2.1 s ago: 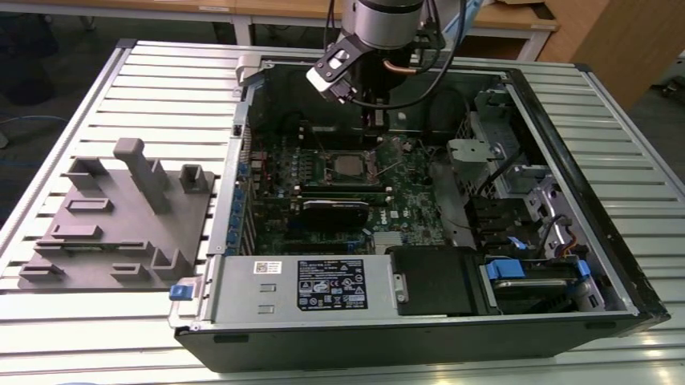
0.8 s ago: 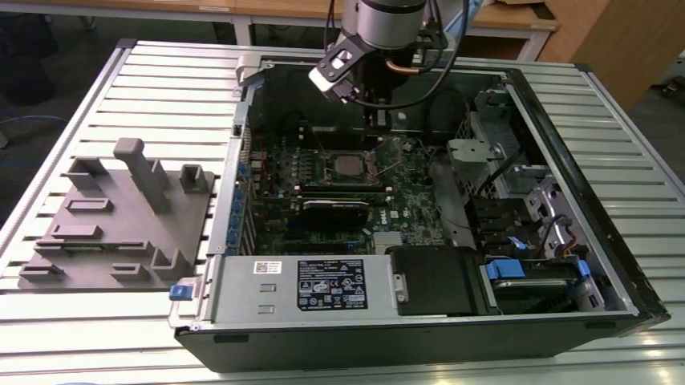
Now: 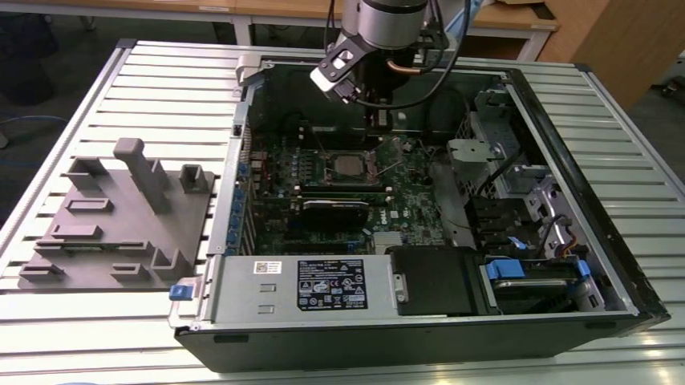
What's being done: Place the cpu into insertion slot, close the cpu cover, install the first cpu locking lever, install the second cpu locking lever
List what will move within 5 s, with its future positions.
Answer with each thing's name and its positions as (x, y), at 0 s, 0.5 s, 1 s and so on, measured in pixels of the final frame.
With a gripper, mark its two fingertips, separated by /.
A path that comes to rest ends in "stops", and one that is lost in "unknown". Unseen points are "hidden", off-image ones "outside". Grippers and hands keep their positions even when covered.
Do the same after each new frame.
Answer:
gripper: (370, 145)/(370, 144) (371, 145)/(371, 144) (372, 145)/(372, 144) (374, 145)/(374, 145) (376, 145)/(376, 145) (377, 145)/(377, 145) (377, 144)/(377, 144) (378, 144)/(378, 144) (381, 144)/(381, 144) stops

